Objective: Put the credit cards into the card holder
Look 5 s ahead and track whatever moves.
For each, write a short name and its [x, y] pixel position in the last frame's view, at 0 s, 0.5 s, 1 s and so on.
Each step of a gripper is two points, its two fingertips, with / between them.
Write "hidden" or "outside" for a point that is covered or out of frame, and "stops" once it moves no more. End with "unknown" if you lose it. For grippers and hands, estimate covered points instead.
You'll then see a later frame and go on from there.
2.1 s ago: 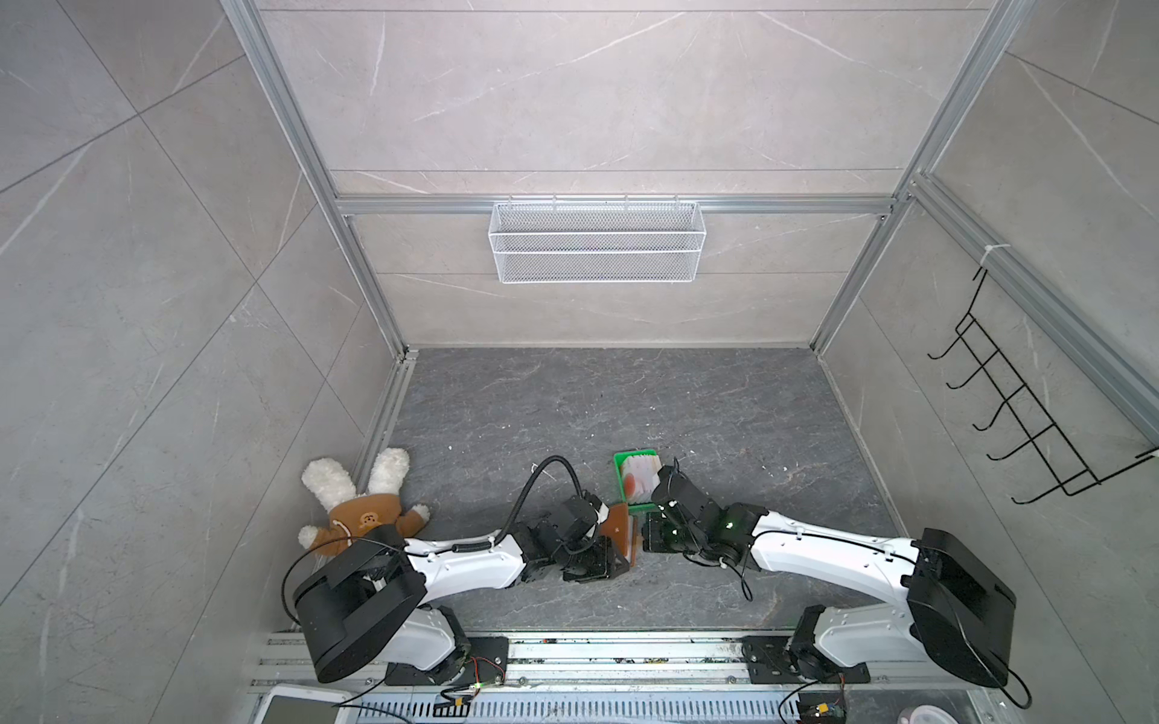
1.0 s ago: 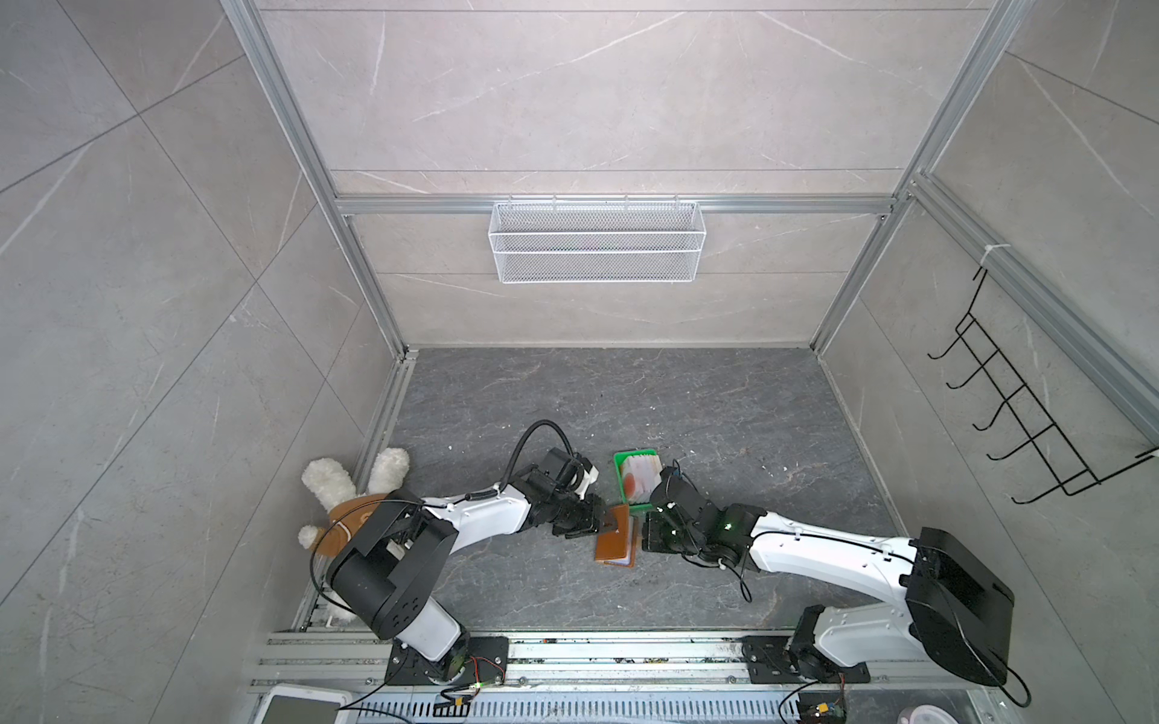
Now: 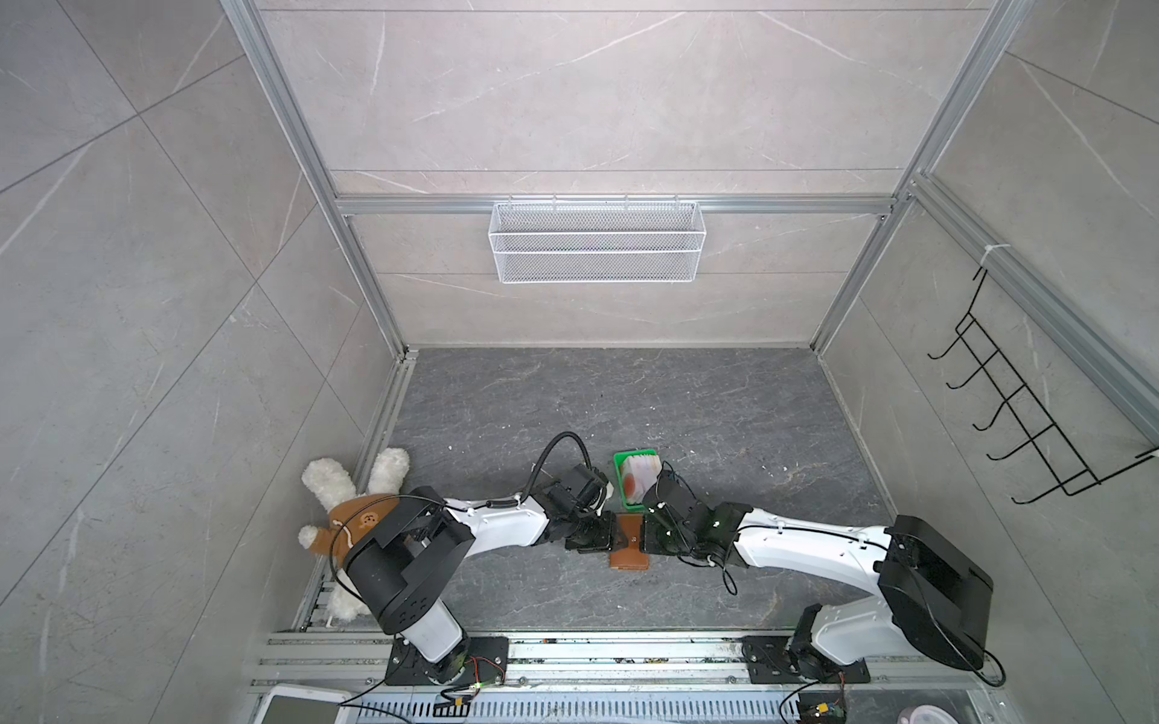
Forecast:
left gripper: [627, 539]/[627, 545] [628, 541]/[628, 547] [628, 541]/[628, 547] [628, 541]/[628, 547] [628, 541]/[628, 547] [628, 541]/[628, 547] [628, 541]/[628, 547] [627, 543]/[627, 548] [619, 545]/[619, 552] [612, 539]/[611, 548] [597, 521]/[594, 533]
right gripper: [641, 534]/[641, 543] [637, 534]/[637, 543] [638, 532]/[638, 541] [639, 534]/[639, 543] [637, 534]/[637, 543] [636, 534]/[636, 543] [634, 536]/[634, 545] [634, 538]/[634, 547] [628, 527]/[639, 545] [647, 517]/[661, 546] [674, 499]/[682, 537]

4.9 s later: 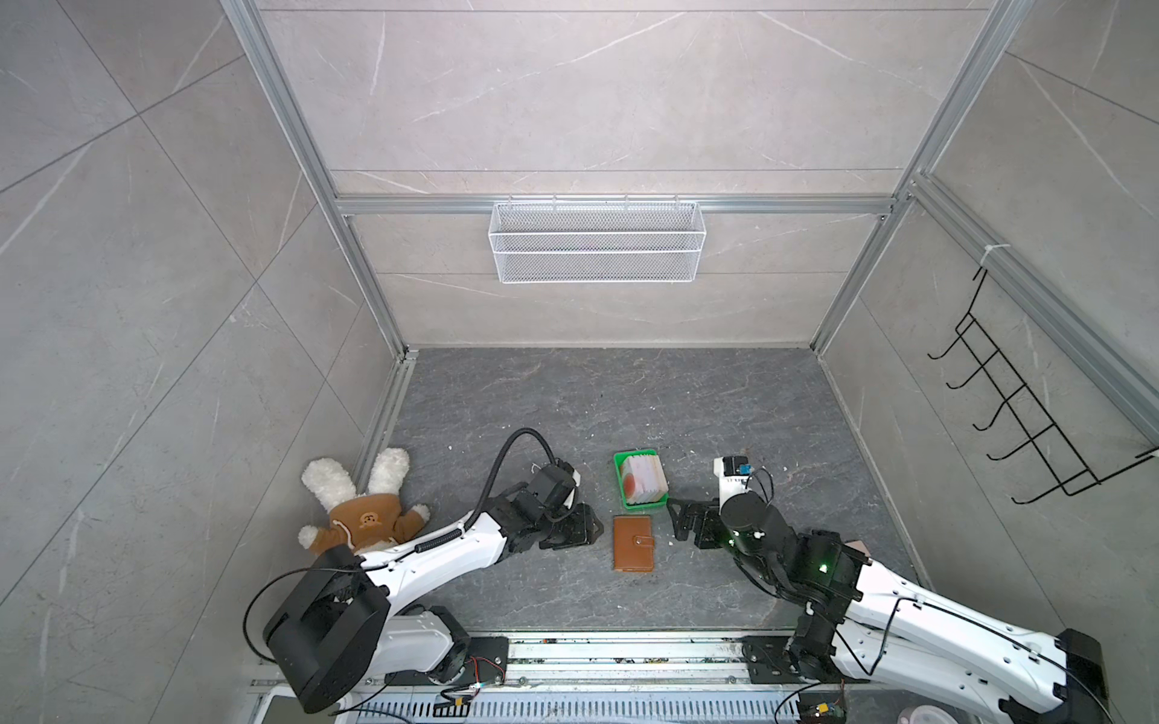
left gripper: [603, 525]/[599, 536] [572, 504]/[571, 520] [541, 482]/[545, 505] [515, 464]/[525, 493] [482, 454]/[494, 485] [484, 460]/[491, 489] [473, 453]/[482, 483] stops
right gripper: [666, 501]/[677, 539] [703, 490]/[702, 529] [717, 475]/[712, 518] [724, 456]/[717, 498] [742, 440]/[732, 476] [761, 438]/[748, 471] [757, 440]/[744, 471] [757, 440]/[744, 471] [757, 436]/[744, 467] [750, 438]/[740, 470] [746, 439]/[737, 472]

